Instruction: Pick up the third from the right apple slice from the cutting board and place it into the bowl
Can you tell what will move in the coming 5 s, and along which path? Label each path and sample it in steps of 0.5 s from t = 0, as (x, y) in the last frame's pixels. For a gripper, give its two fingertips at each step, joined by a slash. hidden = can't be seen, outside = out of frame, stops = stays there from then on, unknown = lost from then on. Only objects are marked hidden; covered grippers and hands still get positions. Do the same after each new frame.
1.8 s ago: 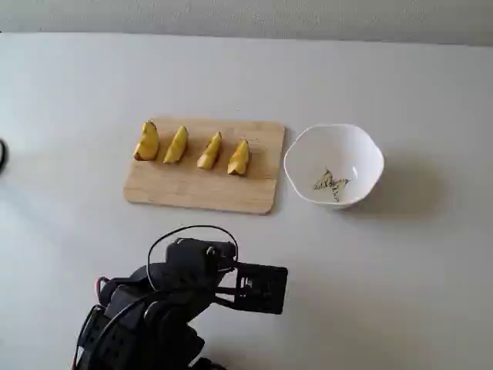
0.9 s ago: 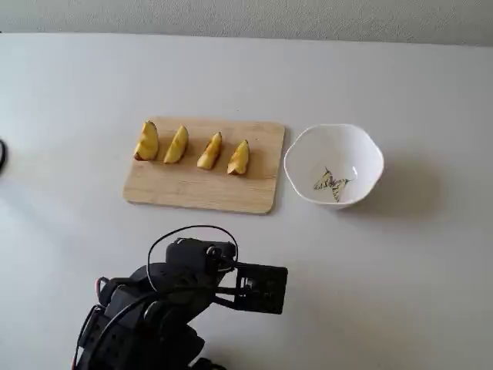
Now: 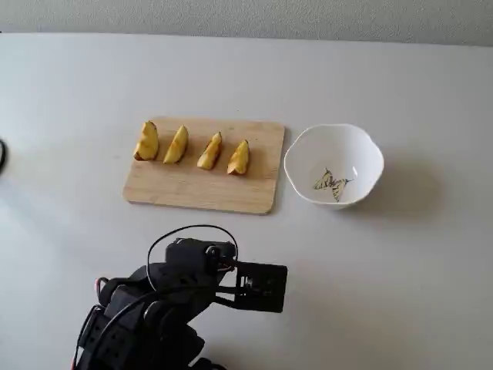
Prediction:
yellow apple slice: (176, 145) (176, 145) (176, 145) (176, 145) (176, 145) (176, 145) (177, 145) (180, 143) (196, 138) (274, 143) (336, 156)
gripper: (234, 256)/(234, 256) (210, 239)/(209, 237) (156, 175)/(141, 159) (167, 150)/(150, 132) (181, 148)/(165, 131) (190, 153)/(175, 136) (193, 153)/(178, 137) (192, 152)/(188, 147) (196, 118)/(192, 111) (326, 117)/(326, 106) (341, 149)/(341, 122)

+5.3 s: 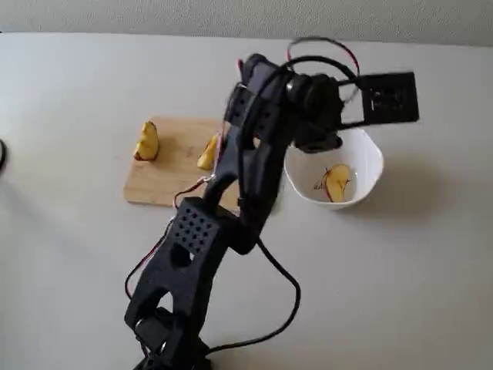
gripper: (332, 131)/(332, 118) (113, 15)/(113, 14) (70, 201)/(70, 201) (209, 228)/(209, 228) (213, 252)/(213, 252) stops

